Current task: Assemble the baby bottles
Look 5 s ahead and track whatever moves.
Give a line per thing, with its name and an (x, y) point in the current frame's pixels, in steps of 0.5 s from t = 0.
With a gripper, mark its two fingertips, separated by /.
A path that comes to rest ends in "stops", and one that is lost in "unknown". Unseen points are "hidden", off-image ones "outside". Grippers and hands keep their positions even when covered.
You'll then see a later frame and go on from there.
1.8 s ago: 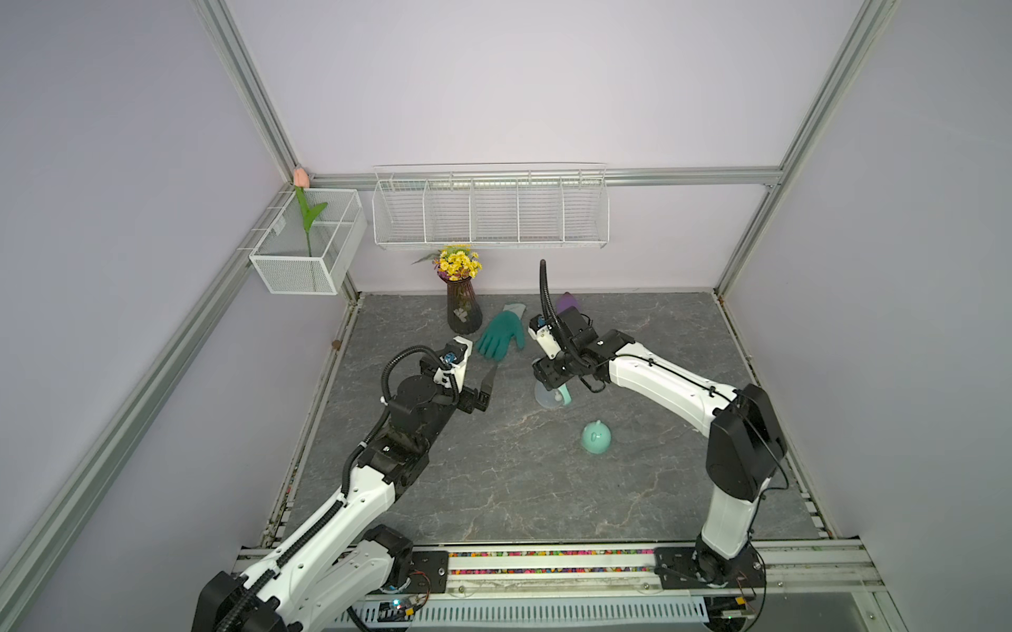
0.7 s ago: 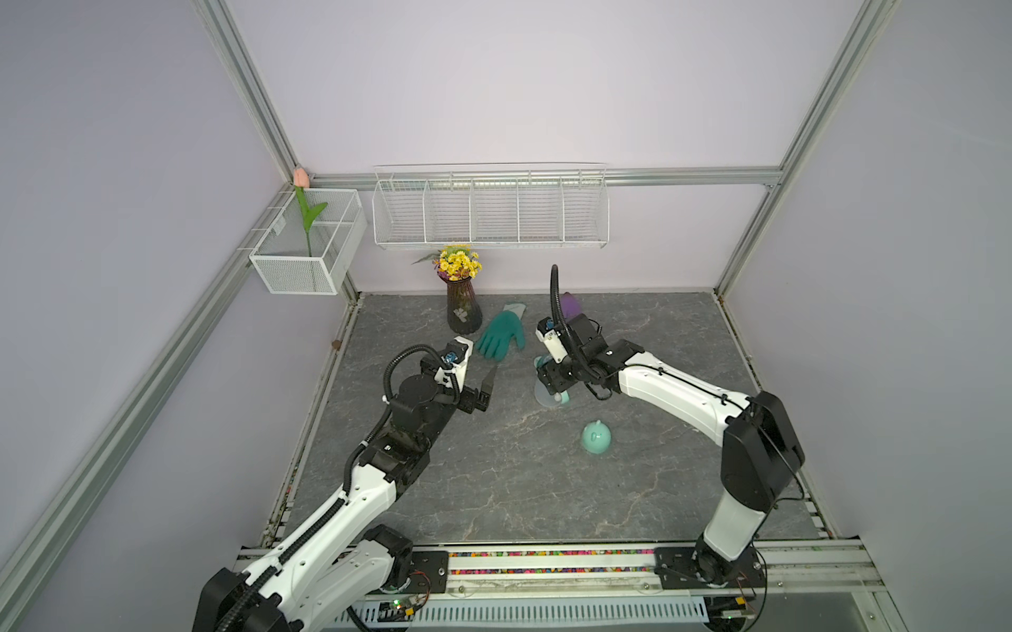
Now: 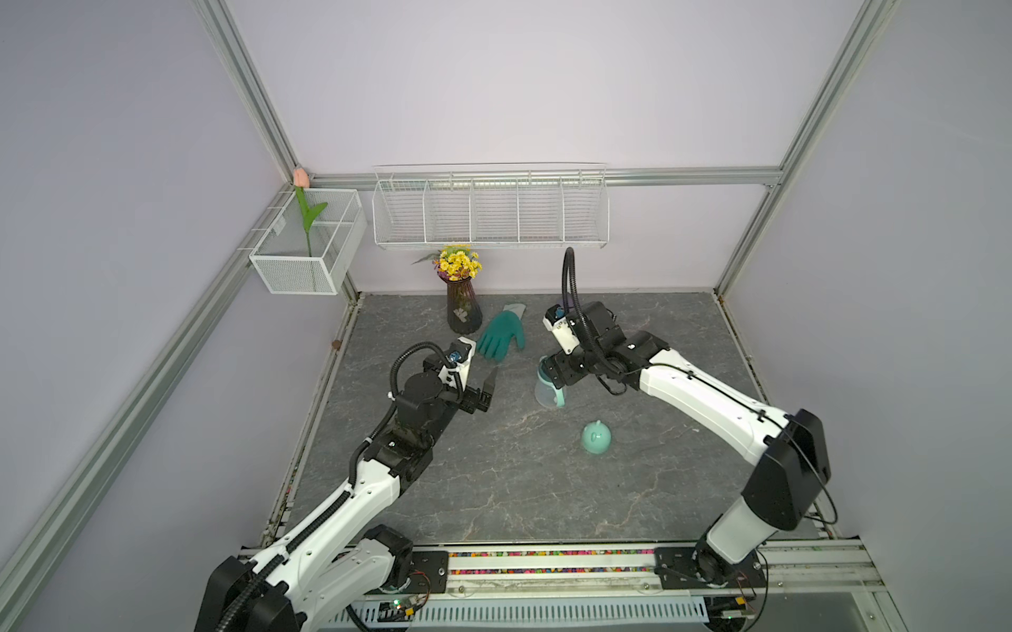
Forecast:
mint green bottle cap: (596, 438) (596, 438) (596, 438) (596, 438) (596, 438) (596, 438) (596, 438) (596, 435) (598, 400) (586, 359) (565, 348)
right gripper: (555, 386)/(542, 363) (596, 427)/(582, 403) (602, 449)/(586, 425) (604, 454)/(590, 432) (604, 456)/(590, 434) (602, 454)/(589, 432) (600, 453)/(587, 431) (601, 451)/(589, 428) (605, 417)/(592, 394) (596, 379)/(581, 355) (575, 365)/(561, 344)

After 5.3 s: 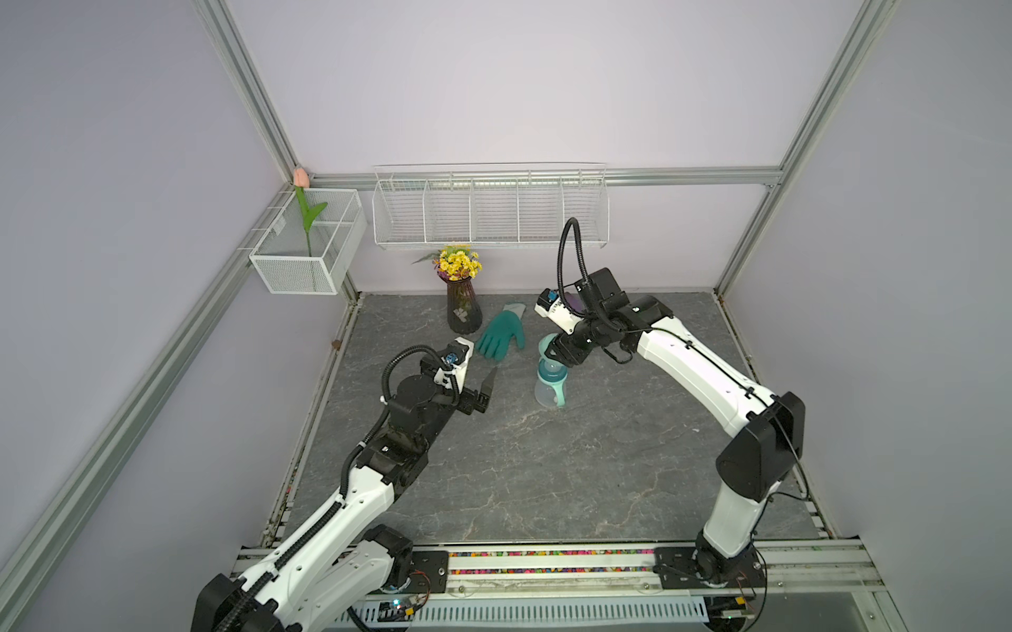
left gripper: (495, 368)/(490, 376) (495, 368)/(490, 376) (495, 368)/(490, 376) (496, 369)/(491, 376) (504, 363)/(499, 370) (516, 349)/(511, 357) (527, 347)/(522, 354) (535, 355)/(530, 361) stops
right gripper: (561, 363)/(549, 344) (560, 368)/(547, 349) (558, 373)/(546, 354) (558, 372)/(546, 353) (568, 372)/(556, 354) (581, 380)/(570, 363) (578, 384)/(568, 370) (575, 383)/(564, 371) (571, 380)/(560, 368) (566, 376)/(555, 365) (561, 374)/(549, 363)

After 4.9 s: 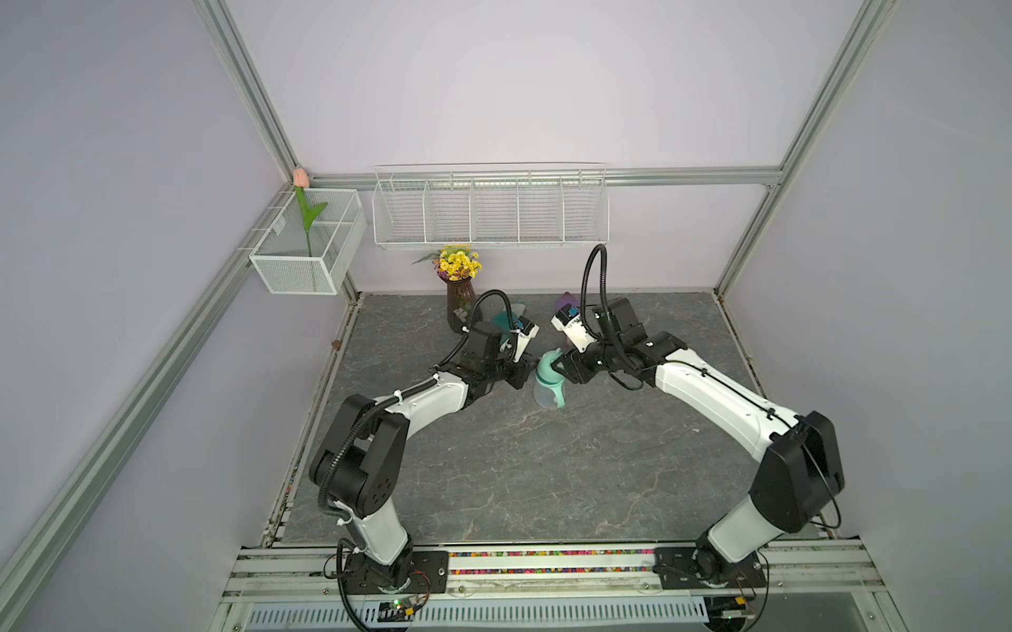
left gripper: (541, 359)/(538, 365) (541, 355)/(536, 362) (538, 354)/(533, 360) (538, 333)/(533, 339) (547, 340)/(542, 347) (553, 348)/(548, 354) (555, 349)/(548, 355) (553, 348)/(547, 354) (553, 346)/(546, 352) stops

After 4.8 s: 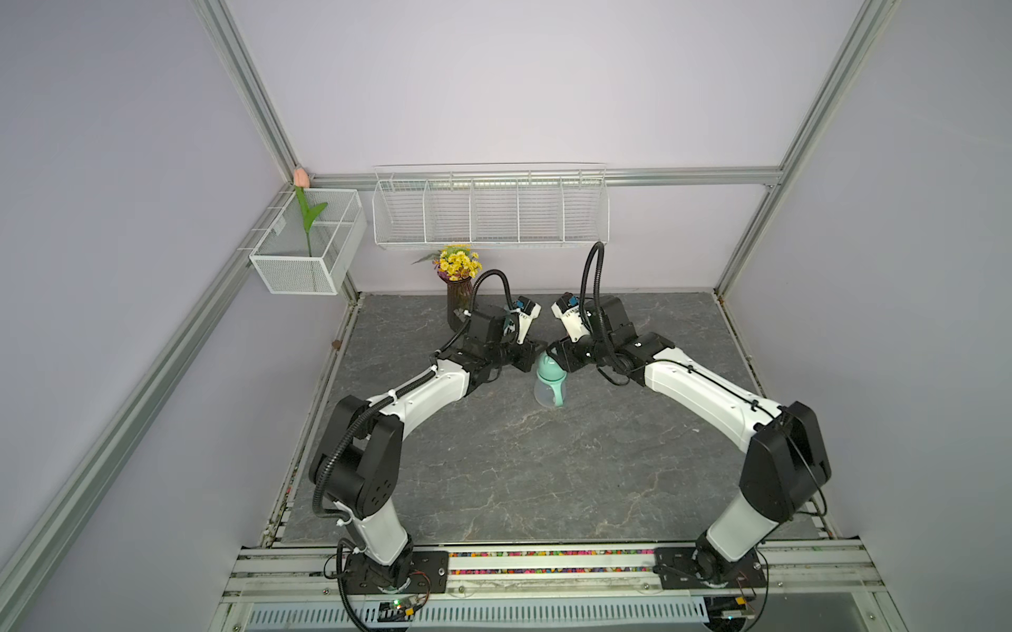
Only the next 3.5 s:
left gripper: (547, 343)/(542, 349) (546, 343)/(541, 349) (544, 332)/(539, 338) (485, 340)/(482, 348) (454, 366)/(448, 365) (432, 377)/(424, 372) stops
right gripper: (555, 360)/(546, 349) (557, 360)/(547, 349) (555, 349)/(546, 338) (620, 346)/(613, 329) (645, 375)/(644, 358) (658, 391)/(661, 374) stops

